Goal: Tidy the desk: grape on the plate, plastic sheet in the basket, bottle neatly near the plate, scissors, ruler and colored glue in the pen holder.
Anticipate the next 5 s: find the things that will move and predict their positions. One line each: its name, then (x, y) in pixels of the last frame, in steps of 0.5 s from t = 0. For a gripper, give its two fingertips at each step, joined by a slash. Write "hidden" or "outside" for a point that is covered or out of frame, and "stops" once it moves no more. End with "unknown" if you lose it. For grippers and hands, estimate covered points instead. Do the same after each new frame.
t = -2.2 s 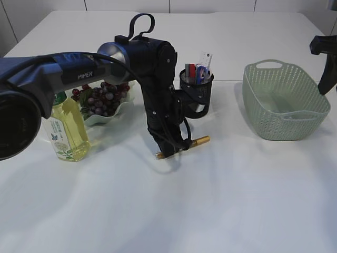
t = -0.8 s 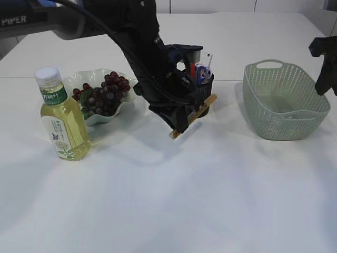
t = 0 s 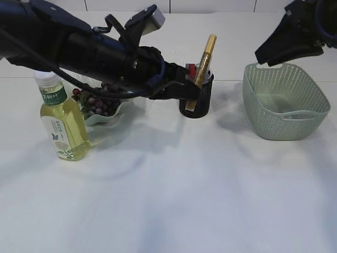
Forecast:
gold glitter glue pen: (201, 73) (202, 59) (202, 46) (204, 37) (207, 34) (209, 33) (211, 33) stops
robot's left gripper: (195, 91)/(197, 91) (198, 69)/(201, 68) (196, 61)/(198, 61) (197, 59)/(199, 59) (202, 55)/(204, 55) (205, 56)/(207, 55) (206, 53)/(208, 52) stops
robot's right gripper: (260, 54)/(268, 57) (249, 37)/(257, 43) (237, 17)/(250, 32) (210, 11)/(224, 27) (205, 11)/(220, 27) (196, 9)/(209, 27) (195, 12)/(208, 28) (199, 19)/(205, 25) (200, 21)/(205, 26) stops

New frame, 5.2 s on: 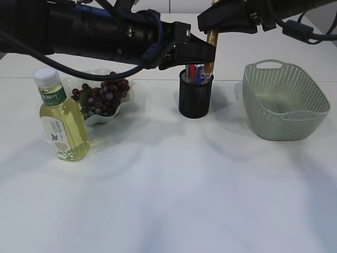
gold glitter glue pen: (212, 34) (216, 35) (220, 37) (219, 39) (211, 40) (204, 42) (198, 44) (193, 47) (190, 52) (188, 62) (186, 81)
robot's left gripper: (208, 54)/(211, 53) (206, 57)/(214, 55) (202, 58)/(212, 55) (172, 80)/(181, 83) (141, 89)/(151, 91) (141, 101)/(151, 104) (139, 102)/(149, 104) (136, 101)/(146, 104) (135, 101)/(146, 103) (135, 101)/(146, 103) (135, 96)/(145, 99)
robot's right gripper: (202, 22)/(205, 25) (200, 20)/(203, 24) (209, 31)/(212, 32) (216, 35)/(220, 35) (225, 29)/(229, 29) (202, 40)/(206, 38) (190, 34)/(194, 32) (188, 41)/(192, 40) (186, 46)/(189, 45) (184, 49)/(190, 47) (180, 66)/(187, 63)

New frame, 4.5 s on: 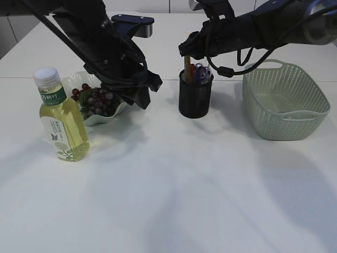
gold glitter glue pen: (187, 62) (185, 81) stops
robot's left gripper: (135, 101)/(146, 103) (135, 96)/(145, 99) (118, 85)/(128, 90) (112, 47)/(136, 55) (75, 26)/(106, 37) outside outside outside stops
robot's right gripper: (184, 49)/(190, 47) (180, 67)/(187, 64) (222, 86)/(231, 84) (240, 57)/(268, 55) (253, 34)/(281, 32) (291, 18)/(324, 14) outside outside stops

